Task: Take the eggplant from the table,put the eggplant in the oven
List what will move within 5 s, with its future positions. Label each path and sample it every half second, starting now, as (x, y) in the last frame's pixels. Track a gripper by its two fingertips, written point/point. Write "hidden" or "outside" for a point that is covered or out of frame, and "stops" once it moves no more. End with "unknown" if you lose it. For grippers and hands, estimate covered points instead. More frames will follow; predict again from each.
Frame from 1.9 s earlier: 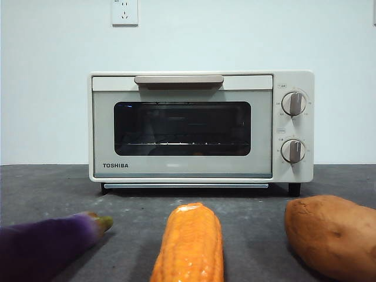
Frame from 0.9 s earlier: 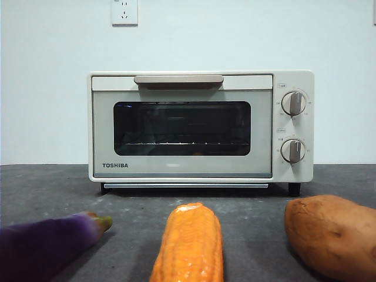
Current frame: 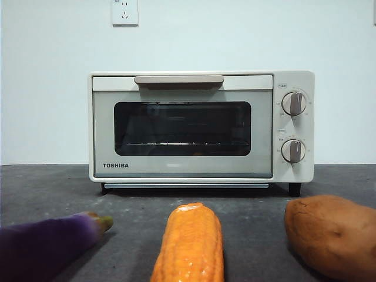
purple eggplant: (45, 247) (45, 247) (45, 247) (45, 247) (45, 247) (45, 247) (43, 247) (40, 250) (140, 98) hidden hidden
left gripper: outside outside outside (6, 47)/(11, 42) (6, 47)/(11, 42) (7, 46)/(12, 41) (8, 46)/(12, 41) (8, 45)/(12, 40) (17, 31)/(21, 27) (66, 30)/(70, 26) (131, 42)/(134, 38)
right gripper: outside outside outside (313, 2)/(358, 51) (201, 6)/(250, 65) (69, 78)/(156, 127) (7, 170)/(96, 206) (0, 228)/(69, 243) (44, 121)/(88, 111) outside outside

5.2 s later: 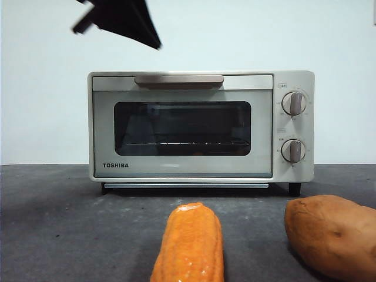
purple eggplant: hidden hidden hidden hidden hidden (215, 73) (190, 123) (190, 133) stops
oven door with glass window: (183, 126) (183, 126) (181, 129) (178, 190) stops
left gripper: (157, 49)/(161, 45) (179, 78)/(184, 76) (181, 88)/(186, 85) (165, 107)/(171, 104) (70, 63)/(75, 60) (1, 2)/(5, 1) outside (1, 73)/(4, 70) (7, 90)/(11, 86) (17, 128)/(22, 124) (23, 194)/(29, 190)
right gripper: outside outside outside outside outside (177, 81)/(185, 74) (161, 133)/(167, 125) (161, 141)/(166, 133) (158, 118)/(166, 109) (154, 62)/(168, 51) outside

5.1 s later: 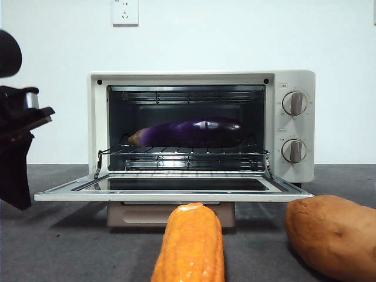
oven door with glass window: (177, 190) (178, 185) (179, 158) (183, 125) stops
left gripper: (23, 210)/(30, 206) (51, 214)/(58, 208) (72, 162)/(76, 157) (94, 71)/(95, 68) (79, 57)/(82, 53) (40, 56)/(45, 51) (10, 78)/(14, 73) outside outside outside outside
right gripper: outside outside outside outside outside (362, 83)/(375, 88) (374, 98)/(375, 103) outside outside outside outside

